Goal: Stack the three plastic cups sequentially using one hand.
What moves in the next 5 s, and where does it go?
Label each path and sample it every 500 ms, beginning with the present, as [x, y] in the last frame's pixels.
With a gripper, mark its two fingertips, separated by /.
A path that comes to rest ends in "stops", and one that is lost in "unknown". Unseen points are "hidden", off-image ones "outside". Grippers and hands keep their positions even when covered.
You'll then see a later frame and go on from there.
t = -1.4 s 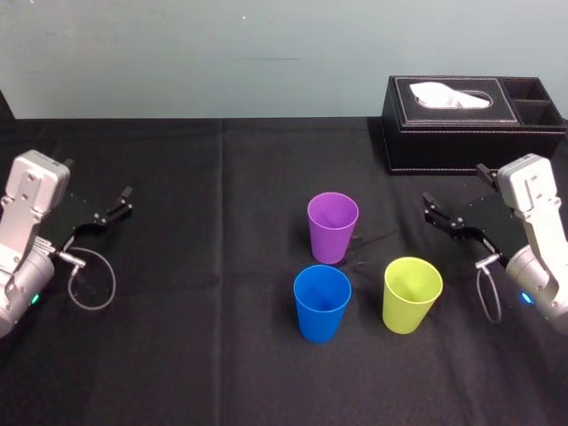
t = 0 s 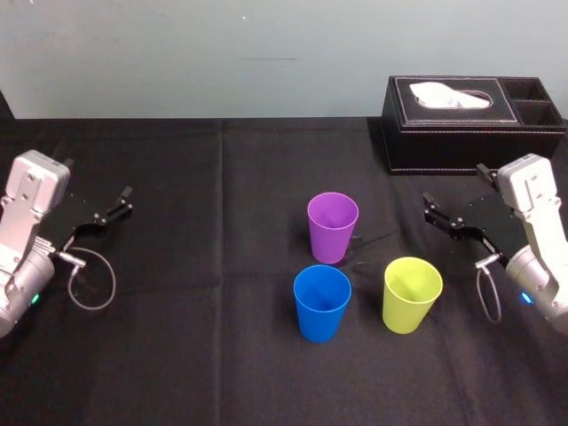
robot's right gripper: [427, 194]/[476, 170] [433, 197]/[482, 174] [453, 218]/[501, 196] [464, 242]/[505, 213] [467, 284]/[498, 244] [433, 335]/[459, 289] [422, 335]/[448, 290] [407, 324]/[433, 281] [388, 311]/[415, 269] [383, 307]/[411, 266] [386, 301]/[407, 270]

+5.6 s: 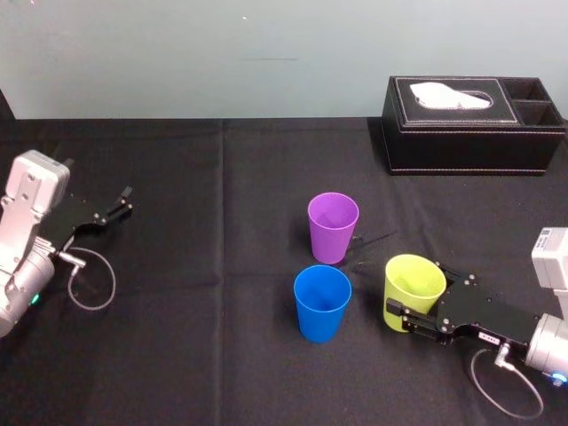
lime green plastic cup: [413, 291] [421, 254] [429, 217] [399, 192] [364, 185] [347, 184] [338, 185] [335, 190] [335, 198] [333, 214] [333, 220]
robot's right gripper: [387, 301]/[407, 270] [401, 264]/[424, 234] [400, 225]/[425, 194] [369, 197]/[394, 167] [337, 196]/[361, 165] [321, 195]/[344, 164] [313, 194]/[335, 164] [312, 201]/[333, 171] [312, 202]/[334, 172] [309, 207]/[338, 167] [311, 206]/[340, 166]

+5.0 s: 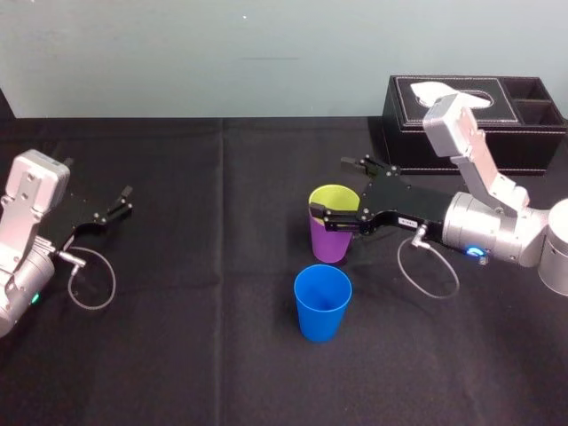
robot's right gripper: [311, 206]/[340, 166] [339, 218]/[366, 176] [355, 269]/[377, 221] [352, 306]/[371, 255] [342, 319]/[358, 269] [332, 324]/[347, 274] [319, 328]/[332, 278] [308, 326]/[321, 277] [309, 320]/[320, 281] stops

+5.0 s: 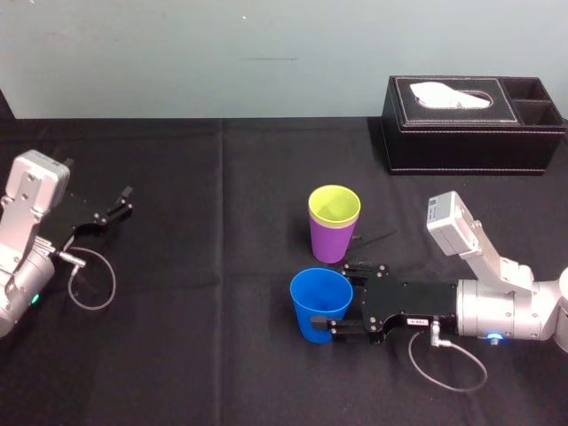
blue plastic cup: [320, 304] [327, 279] [339, 237] [345, 202] [342, 181] [337, 176] [335, 182] [333, 189] [333, 193] [333, 208] [333, 214]
robot's right gripper: [310, 320]/[319, 283] [315, 297]/[327, 259] [327, 251]/[343, 216] [331, 211]/[350, 179] [327, 190]/[347, 160] [322, 185]/[342, 157] [320, 192]/[339, 164] [319, 199]/[338, 171] [319, 198]/[338, 170] [317, 202]/[342, 166] [317, 203]/[343, 165]

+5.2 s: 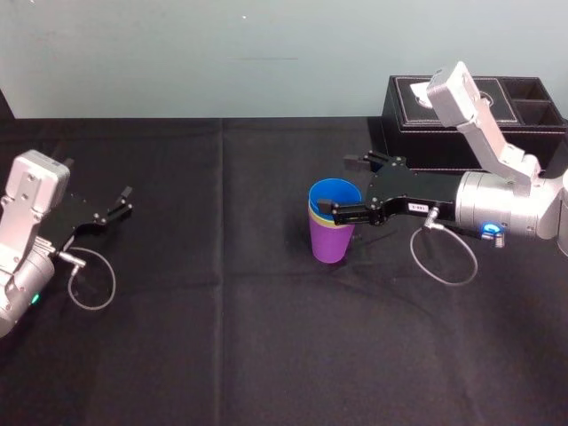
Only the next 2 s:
robot's right gripper: [317, 203]/[343, 165] [333, 189]/[361, 153] [373, 172]/[406, 142] [394, 180]/[429, 153] [393, 179]/[428, 152]

